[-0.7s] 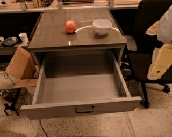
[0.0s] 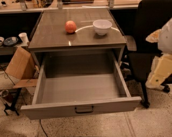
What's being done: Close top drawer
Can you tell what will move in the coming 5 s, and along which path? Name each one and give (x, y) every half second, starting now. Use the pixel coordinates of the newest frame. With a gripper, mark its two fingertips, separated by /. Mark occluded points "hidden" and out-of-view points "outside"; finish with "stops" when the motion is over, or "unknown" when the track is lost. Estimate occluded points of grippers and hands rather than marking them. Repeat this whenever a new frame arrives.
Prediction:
grey drawer with black handle: (81, 82) (81, 82) (81, 82) (81, 82) (81, 82) (81, 81) (81, 80) (81, 78) (80, 72) (80, 65) (80, 63)
robot gripper with yellow fingers: (146, 40)/(148, 86) (130, 66)/(130, 100) (114, 93)/(112, 114) (110, 100)/(109, 115) (107, 107)/(107, 115) (105, 111)/(105, 115) (106, 108)/(107, 112) (104, 105)/(104, 109) (97, 93)/(97, 110) (93, 81)/(92, 111) (89, 82)/(89, 106)

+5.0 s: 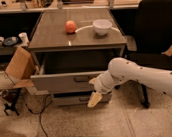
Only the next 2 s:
robot gripper with yellow fingers: (89, 82)/(89, 106) (91, 87)/(90, 96) (97, 86)/(96, 90) (103, 83)/(103, 86) (104, 79)/(104, 82)

